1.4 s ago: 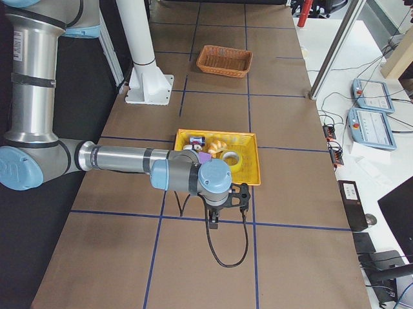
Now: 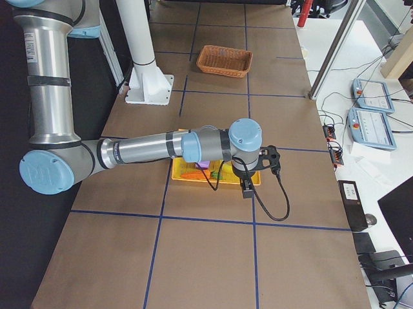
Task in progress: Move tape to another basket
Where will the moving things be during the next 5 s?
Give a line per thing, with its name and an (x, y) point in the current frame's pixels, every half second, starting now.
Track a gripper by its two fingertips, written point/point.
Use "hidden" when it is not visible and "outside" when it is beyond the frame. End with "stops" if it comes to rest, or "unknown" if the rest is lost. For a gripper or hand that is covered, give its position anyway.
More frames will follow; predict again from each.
yellow tape roll: (231, 161) (231, 161) (231, 161) (231, 161) (231, 161) (231, 161) (231, 161) (231, 161) (233, 159) (237, 150) (242, 125)
robot's right gripper: (242, 171)/(246, 193) (241, 155)/(242, 175) (238, 152)/(239, 169) (236, 156)/(238, 173) (233, 157)/(235, 173) (232, 159)/(234, 175) (232, 161)/(234, 177) (232, 162)/(234, 176) (232, 166)/(233, 169) (237, 159)/(238, 162) (242, 139)/(243, 143)

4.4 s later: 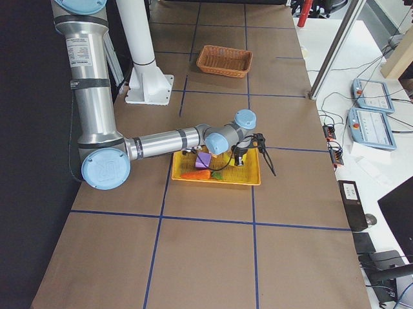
yellow tape roll: (236, 156) (241, 131) (245, 107) (245, 85) (240, 68) (234, 60) (223, 53) (209, 46) (201, 42) (197, 41) (194, 40)
robot's left gripper: outside outside outside outside (234, 9)/(233, 10) (231, 19)/(232, 16) (224, 24)/(228, 17) (217, 25)/(223, 14) (209, 29)/(217, 16) (203, 31)/(212, 18) (198, 34)/(206, 21)
robot's right gripper: (235, 162)/(236, 165) (241, 145)/(242, 149) (245, 115)/(245, 119) (242, 89)/(241, 93) (236, 77)/(235, 80) (233, 70)/(232, 73) (223, 61)/(222, 64) (207, 53)/(206, 56) (200, 49)/(199, 52) (193, 47)/(193, 50) (190, 44)/(189, 48)

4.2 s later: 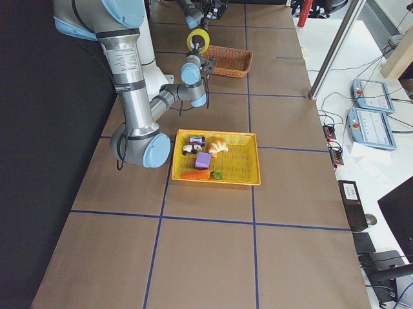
yellow tape roll: (198, 41) (196, 40) (193, 39) (191, 38) (189, 38) (189, 38) (189, 37) (190, 37) (200, 37) (210, 37) (216, 37)
robot's left gripper: (206, 29)/(215, 16) (201, 33)/(209, 20) (195, 35)/(204, 22) (192, 36)/(201, 24) (191, 38)/(200, 25) (192, 37)/(198, 28) (194, 35)/(196, 33) (194, 34)/(195, 32) (200, 29)/(201, 26) (214, 31)/(215, 29) (220, 42)/(222, 41)
robot's right gripper: (198, 48)/(197, 51) (191, 45)/(190, 48) (190, 44)/(189, 48) (189, 44)/(188, 48) (187, 44)/(187, 48) (187, 44)/(186, 48) (189, 39)/(185, 54) (190, 39)/(185, 55) (191, 40)/(186, 55) (202, 46)/(199, 63) (221, 57)/(217, 74)

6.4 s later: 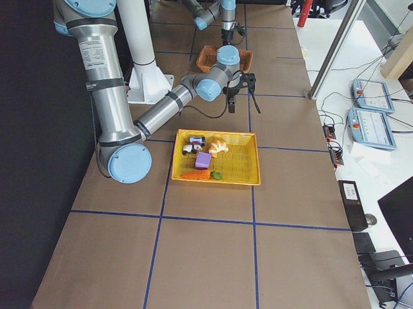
robot's left gripper: (226, 58)/(227, 59) (227, 56)/(228, 60) (224, 44)/(224, 51) (228, 31)/(227, 37) (235, 11)/(233, 16) outside/(235, 3) outside/(232, 2) outside stops
robot's right gripper: (233, 95)/(232, 111) (231, 116)/(234, 132) (232, 148)/(238, 165) (227, 178)/(232, 199) (227, 187)/(230, 209) (223, 191)/(224, 213) (223, 192)/(221, 216) (222, 190)/(221, 213) stops

